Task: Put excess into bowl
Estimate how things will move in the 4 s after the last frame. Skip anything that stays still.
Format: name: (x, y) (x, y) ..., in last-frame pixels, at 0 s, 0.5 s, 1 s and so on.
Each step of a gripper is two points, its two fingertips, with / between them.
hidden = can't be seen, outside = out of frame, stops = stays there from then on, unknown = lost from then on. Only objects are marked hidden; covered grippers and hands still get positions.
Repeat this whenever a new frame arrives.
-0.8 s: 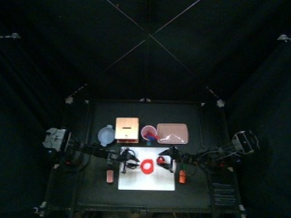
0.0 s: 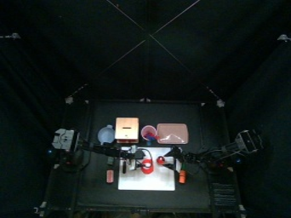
red dough ring: (147, 167) (147, 167) (147, 167) (146, 166) (138, 160) (122, 147) (112, 138) (110, 137) (108, 135)
robot's left gripper: (146, 156)/(145, 166) (148, 156)/(148, 166) (148, 156)/(148, 166) (148, 159)/(148, 165) (141, 156)/(140, 162) (122, 140)/(122, 147) (108, 129)/(110, 135) (103, 126)/(106, 131) (104, 129)/(108, 135)

